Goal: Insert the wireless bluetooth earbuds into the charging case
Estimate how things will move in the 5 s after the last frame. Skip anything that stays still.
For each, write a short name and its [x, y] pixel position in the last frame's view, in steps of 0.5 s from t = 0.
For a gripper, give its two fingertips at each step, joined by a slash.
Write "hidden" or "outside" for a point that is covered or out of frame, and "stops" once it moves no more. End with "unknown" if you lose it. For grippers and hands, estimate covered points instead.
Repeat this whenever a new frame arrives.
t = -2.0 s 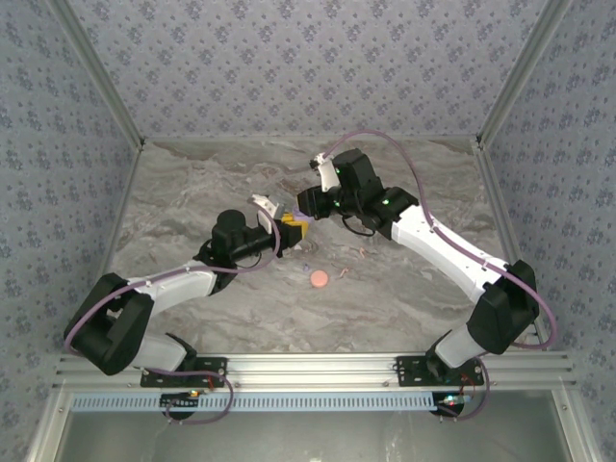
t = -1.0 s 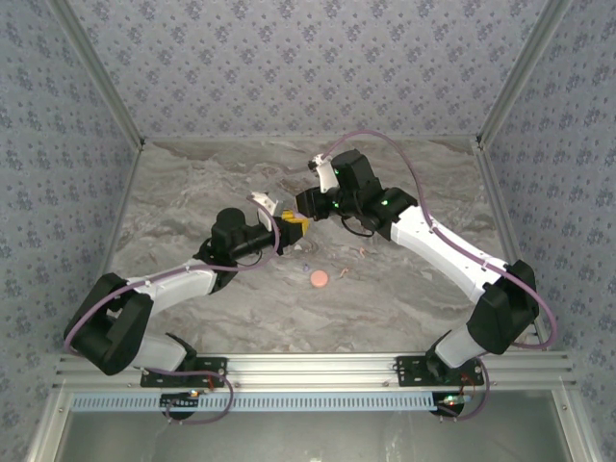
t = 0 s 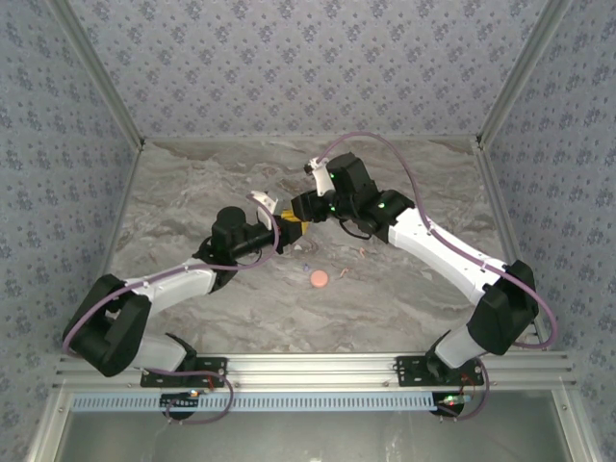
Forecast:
purple charging case: hidden [295, 208] [285, 210] [281, 210] stops
robot's left gripper: [303, 217]/[306, 220] [295, 216]/[299, 219] [285, 218]/[289, 222] [279, 218]/[284, 223] stops
robot's right gripper: [294, 204]/[306, 199] [321, 197]/[335, 194] [315, 236]/[326, 235] [303, 261]/[312, 258] [301, 264]/[309, 261] [306, 263]/[311, 261] [326, 247]/[330, 247] [329, 246]/[337, 245] [309, 257]/[319, 254] [309, 264]/[319, 260] [312, 265]/[320, 261]

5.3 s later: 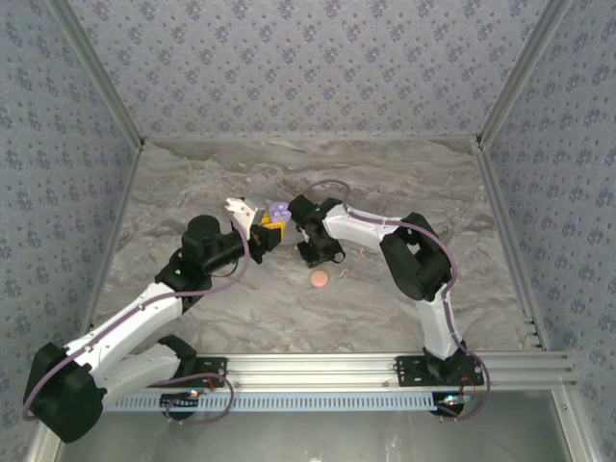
robot's right gripper: [314, 263]/[321, 261] [331, 249]/[336, 248] [336, 242]/[347, 240] [340, 233]/[348, 232] [347, 236]/[350, 235] [336, 237]/[339, 236] [331, 243]/[334, 242] [334, 247]/[337, 245] [340, 249]/[344, 247] [342, 240]/[355, 237] [341, 244]/[353, 243]

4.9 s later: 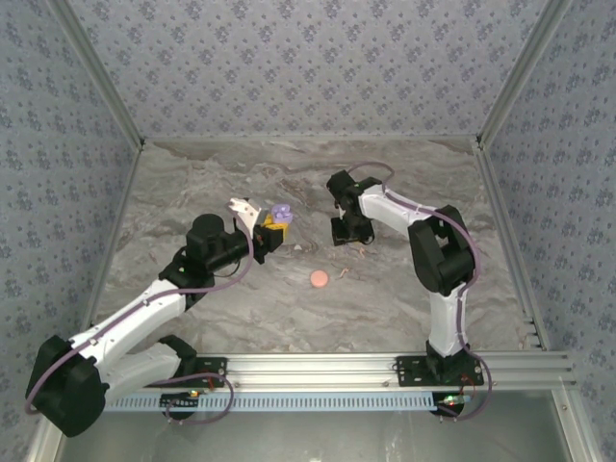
purple charging case: [282, 214] [282, 214] [282, 214] [284, 214] [286, 212] [287, 209] [291, 206] [299, 204] [301, 201] stops
purple earbud: [347, 246] hidden hidden hidden hidden hidden hidden [306, 190] [305, 191] stops
robot's left gripper: [281, 222]/[286, 226] [282, 222]/[286, 226] [282, 222]/[286, 226] [282, 222]/[287, 226] [287, 222]/[291, 226] [286, 216]/[291, 219] [290, 213]/[295, 215] [300, 213]/[304, 215] [305, 208]/[309, 210] stops
robot's right gripper: [341, 243]/[354, 242] [342, 247]/[352, 246] [342, 247]/[351, 246] [346, 246]/[351, 246] [342, 236]/[346, 236] [333, 213]/[337, 213] [321, 198]/[325, 198] [308, 187]/[312, 187] stops

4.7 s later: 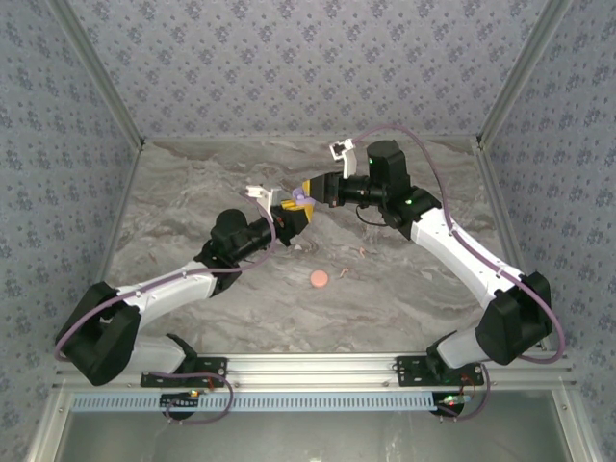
purple charging case: [303, 198] [303, 198] [303, 198] [303, 198] [303, 197] [306, 202] [309, 209] [313, 212] [317, 211] [316, 208] [315, 205]
purple earbud: [302, 193] [303, 194] [302, 195] [303, 197] [303, 198] [307, 203] [313, 209] [318, 212] [321, 212] hidden hidden
robot's left gripper: [306, 204]/[310, 207] [306, 204]/[310, 207] [306, 204]/[310, 207] [306, 204]/[310, 206] [306, 204]/[310, 206] [306, 206]/[310, 208] [309, 216]/[313, 220] [314, 219]/[316, 224] [317, 218]/[320, 223] stops
robot's right gripper: [304, 186]/[307, 185] [304, 188]/[307, 187] [304, 188]/[307, 188] [305, 189]/[308, 188] [304, 191]/[310, 190] [306, 196]/[316, 194] [329, 188]/[336, 187] [326, 197]/[329, 197] [321, 201]/[324, 200] [323, 201]/[325, 201] [339, 200]/[345, 200]

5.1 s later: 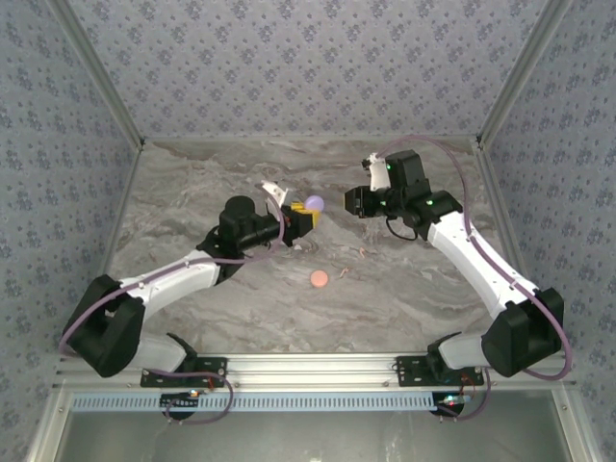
purple charging case: [315, 204] [306, 194] [307, 194] [310, 196] stops
robot's left gripper: [313, 210]/[317, 213] [306, 200]/[312, 200] [306, 203]/[311, 201] [306, 202]/[313, 200] [295, 202]/[308, 198] [288, 212]/[302, 212] [295, 261]/[304, 262] [300, 265]/[306, 265] [296, 274]/[301, 274] stops
robot's right gripper: [345, 201]/[351, 200] [356, 200]/[363, 200] [361, 213]/[368, 213] [363, 213]/[371, 213] [365, 215]/[373, 215] [355, 234]/[364, 234] [334, 280]/[339, 279] [327, 287]/[331, 287] [325, 284]/[328, 283] [323, 279]/[326, 279] [320, 259]/[323, 259]

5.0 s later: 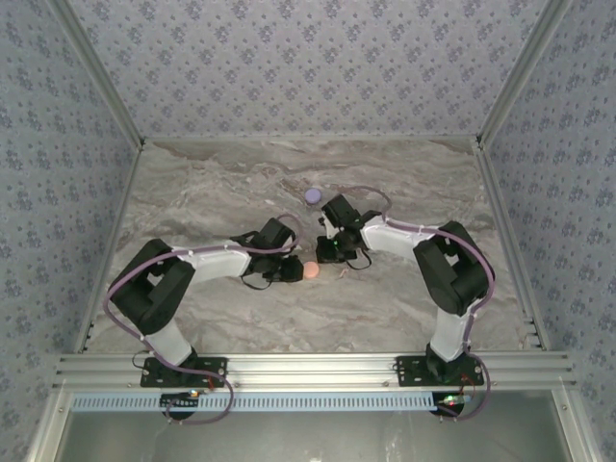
robot's left gripper: [295, 276]/[300, 276] [301, 280]/[306, 279] [290, 271]/[294, 270] [291, 272]/[294, 271] [297, 275]/[301, 275] [295, 275]/[300, 274] [288, 265]/[300, 264] [292, 268]/[304, 264] [295, 270]/[307, 266] [301, 268]/[311, 264] [305, 267]/[312, 264]
robot's right gripper: [320, 259]/[323, 259] [331, 252]/[336, 252] [330, 259]/[334, 259] [324, 268]/[326, 268] [318, 262]/[321, 262] [316, 255]/[321, 255] [324, 255]/[333, 255] [318, 258]/[326, 260] [319, 263]/[325, 264] stops

